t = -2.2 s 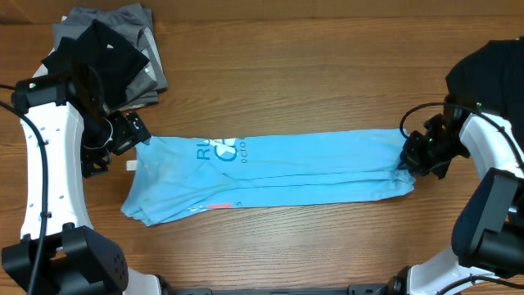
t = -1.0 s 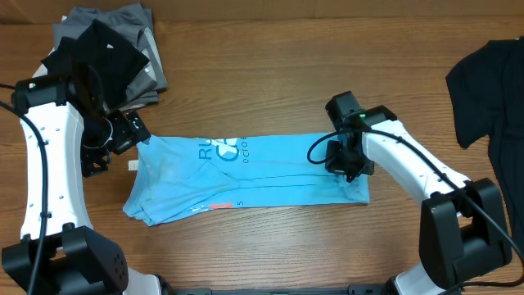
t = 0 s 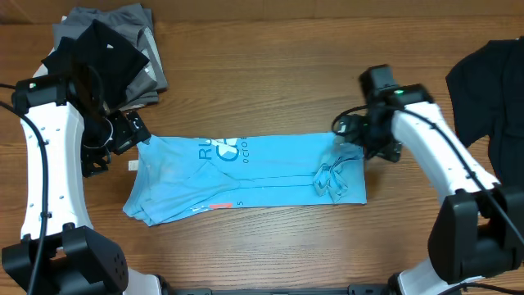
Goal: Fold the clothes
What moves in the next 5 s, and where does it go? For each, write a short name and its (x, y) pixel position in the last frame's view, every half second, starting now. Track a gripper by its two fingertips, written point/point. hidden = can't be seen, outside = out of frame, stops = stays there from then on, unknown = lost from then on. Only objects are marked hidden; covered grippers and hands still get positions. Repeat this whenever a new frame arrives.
robot's right gripper: (341, 142)/(378, 154) (341, 140)/(373, 152) (340, 146)/(364, 156) (341, 147)/(346, 149) (317, 140)/(325, 144) (291, 137)/(314, 147) (302, 127)/(335, 137) (308, 133)/(341, 142) (350, 156)/(350, 156) (335, 161)/(335, 161) (309, 163)/(309, 163)

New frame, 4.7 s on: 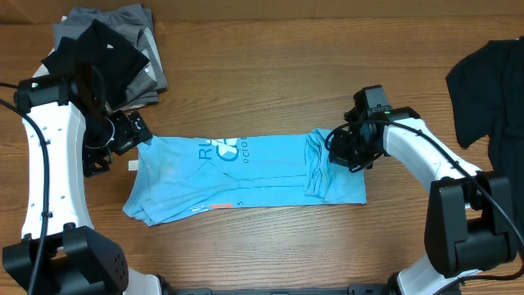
light blue T-shirt: (240, 174) (240, 174) (240, 174) (240, 174) (238, 174) (248, 172) (257, 171) (261, 170) (256, 170) stops
robot's right gripper: (330, 160)/(330, 160) (315, 170)/(319, 171) (376, 127)/(409, 143) (349, 159)/(371, 173) (345, 171)/(351, 176) (359, 168)/(359, 168) (379, 154)/(380, 155) (345, 156)/(346, 156) (325, 163)/(328, 163) (297, 172)/(323, 175) (340, 137)/(341, 137)

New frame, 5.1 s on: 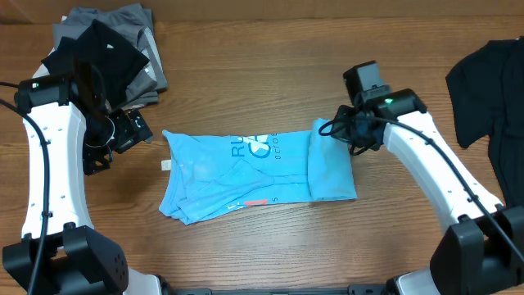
robot's right gripper: (345, 135)/(345, 135) (310, 141)/(310, 141) (315, 134)/(315, 134) (320, 125)/(320, 125) (299, 145)/(299, 145) (311, 139)/(320, 143) (311, 187)/(311, 187) (313, 181)/(319, 183) (365, 131)/(395, 147) (347, 150)/(368, 165) (324, 159)/(336, 164)

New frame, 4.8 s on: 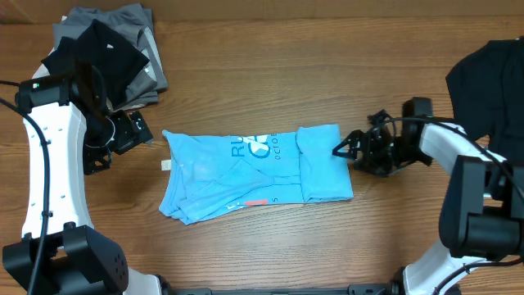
light blue T-shirt: (253, 170) (251, 170) (263, 167) (263, 167) (256, 169) stops
robot's left gripper: (111, 167)/(150, 143) (111, 167)/(150, 143) (111, 166)/(150, 143) (111, 167)/(150, 143) (111, 167)/(150, 143) (111, 167)/(150, 143) (111, 169)/(150, 145) (112, 170)/(151, 146) (112, 169)/(150, 145) (111, 169)/(151, 146) (130, 162)/(165, 140)
robot's right gripper: (331, 153)/(351, 165) (332, 162)/(332, 163) (349, 148)/(350, 149) (319, 151)/(320, 151) (268, 159)/(294, 159) (292, 123)/(294, 123) (271, 146)/(271, 146) (277, 143)/(280, 144) (283, 169)/(286, 170) (285, 200)/(288, 201) (284, 157)/(313, 162)

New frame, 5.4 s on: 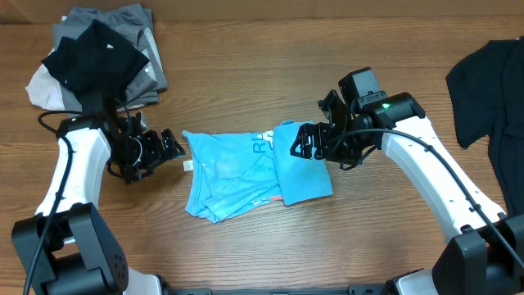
light blue T-shirt: (255, 170) (256, 170) (258, 170) (260, 170) (230, 175) (211, 174) (225, 172) (233, 174) stops
robot's left gripper: (154, 172)/(184, 153) (173, 183)/(197, 166) (197, 177)/(221, 162) (224, 171)/(224, 171) (179, 185)/(179, 185) (178, 154)/(178, 154) (225, 154)/(227, 153) (238, 157)/(247, 157) (248, 154)/(251, 154) (210, 138)/(231, 134) (220, 138)/(238, 133)
robot's right gripper: (293, 153)/(326, 157) (296, 149)/(331, 153) (296, 148)/(331, 151) (296, 148)/(331, 151) (295, 147)/(330, 150) (288, 158)/(308, 160) (266, 177)/(277, 179) (262, 180)/(272, 182) stops

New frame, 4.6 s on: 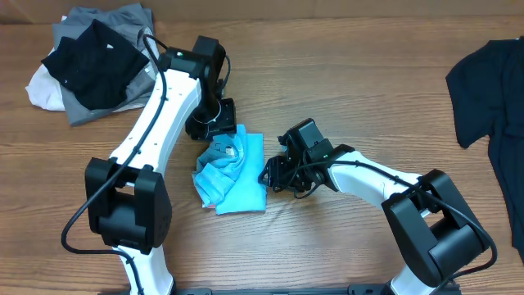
robot's left gripper: (212, 139)/(232, 135) (222, 138)/(239, 134) (249, 132)/(251, 131) (265, 132)/(283, 126) (269, 130)/(294, 123) (218, 139)/(250, 133) (175, 155)/(212, 151) (197, 174)/(226, 172) (239, 178)/(239, 178) (259, 189)/(277, 189) (210, 155)/(237, 153)
robot's right gripper: (260, 181)/(275, 184) (260, 181)/(275, 184) (263, 180)/(274, 183) (262, 180)/(275, 183) (290, 168)/(306, 176) (334, 151)/(354, 165) stops

